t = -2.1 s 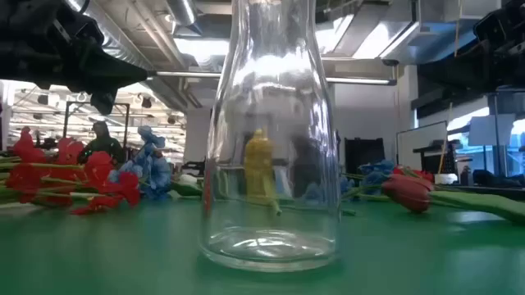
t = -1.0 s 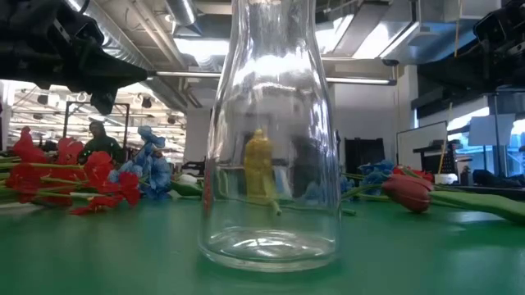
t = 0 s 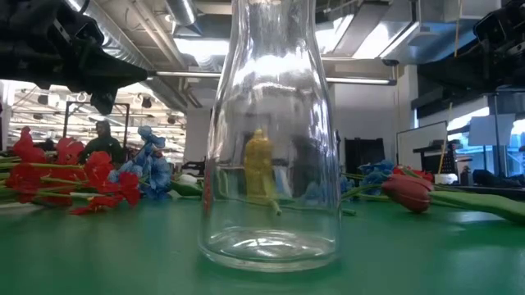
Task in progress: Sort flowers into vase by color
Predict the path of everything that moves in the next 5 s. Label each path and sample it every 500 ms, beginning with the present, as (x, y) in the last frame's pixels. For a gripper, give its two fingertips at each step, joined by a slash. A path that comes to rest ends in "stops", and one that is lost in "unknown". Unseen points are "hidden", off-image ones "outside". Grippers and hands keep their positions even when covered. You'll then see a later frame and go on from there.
robot's right gripper: (419, 75)/(419, 75) (419, 75)/(418, 76) (419, 75)/(418, 75) (419, 75)/(419, 76) (419, 75)/(418, 76) (419, 75)/(419, 75) (419, 75)/(418, 76) (419, 75)/(418, 76) (419, 75)/(418, 76) (413, 62)/(413, 63) (400, 63)/(399, 63)

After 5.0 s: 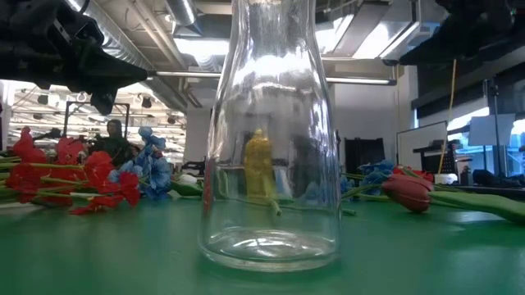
blue flower with dark stem: (376, 183) (376, 183) (376, 183) (376, 183) (375, 179) (373, 160) (328, 8) hidden hidden hidden hidden
robot's right gripper: (400, 63)/(399, 63) (433, 115)/(433, 115) (458, 161)/(455, 161) (463, 193)/(460, 191) (473, 209)/(470, 207) (432, 172)/(432, 172) (372, 35)/(372, 35) outside outside outside outside

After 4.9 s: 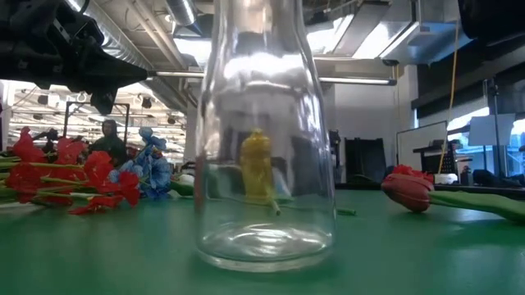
robot's left gripper: (146, 75)/(146, 75) (146, 75)/(146, 75) (146, 75)/(146, 75) (146, 75)/(146, 75) (146, 75)/(146, 75) (146, 75)/(146, 75) (146, 72)/(146, 72) (152, 60)/(152, 59) (145, 118)/(150, 115) (141, 155)/(150, 154) (132, 178)/(141, 180)
robot's right gripper: outside outside outside outside outside outside (324, 53)/(326, 65) (320, 100)/(322, 112) (330, 99)/(330, 109) (352, 54)/(350, 69) (350, 54)/(345, 72)

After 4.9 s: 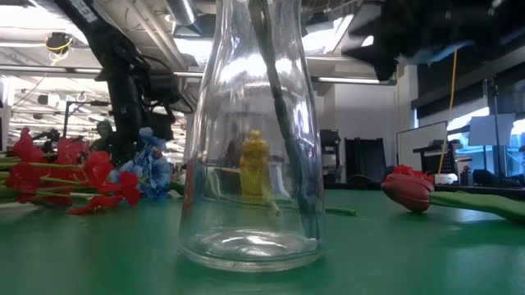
robot's left gripper: (136, 177)/(144, 178) (127, 190)/(136, 190) (132, 189)/(133, 189) (192, 75)/(192, 75) outside outside outside outside outside outside outside
robot's right gripper: (347, 39)/(342, 58) (381, 12)/(368, 35) (378, 30)/(366, 51) (368, 38)/(361, 58) (343, 8)/(336, 30) outside outside outside outside outside outside

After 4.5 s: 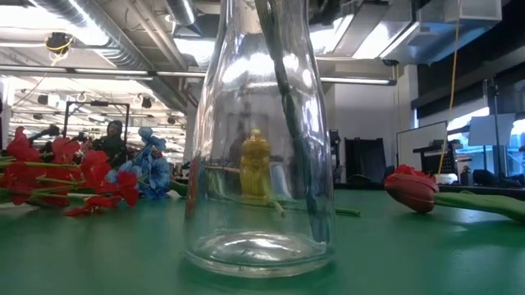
white tulip with green stem: hidden hidden hidden hidden hidden (257, 29) (258, 67) (259, 92) stops
robot's left gripper: outside outside outside (182, 33)/(184, 23) (182, 31)/(183, 20) (184, 25)/(186, 15) (184, 26)/(186, 15) (186, 25)/(185, 13) (178, 73)/(177, 62) (168, 99)/(169, 89) (124, 138)/(124, 129)
robot's right gripper: outside outside outside outside outside outside outside outside outside/(341, 23) (372, 127)/(388, 137) (377, 135)/(394, 145)

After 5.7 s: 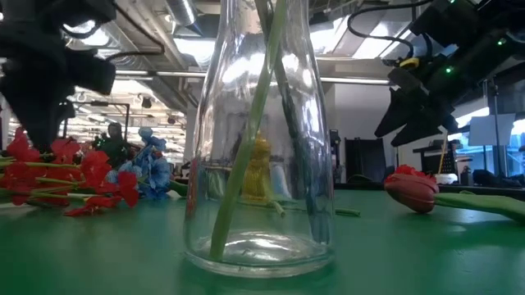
robot's left gripper: (46, 160)/(42, 156) (43, 184)/(32, 188) (42, 195)/(38, 199) (90, 148)/(90, 148) (181, 40)/(182, 39) outside outside outside outside outside outside
robot's right gripper: (377, 136)/(394, 145) (377, 135)/(394, 145) (377, 136)/(394, 145) (376, 135)/(393, 145) (346, 89)/(356, 108) outside/(315, 15) outside/(271, 4) outside outside outside outside

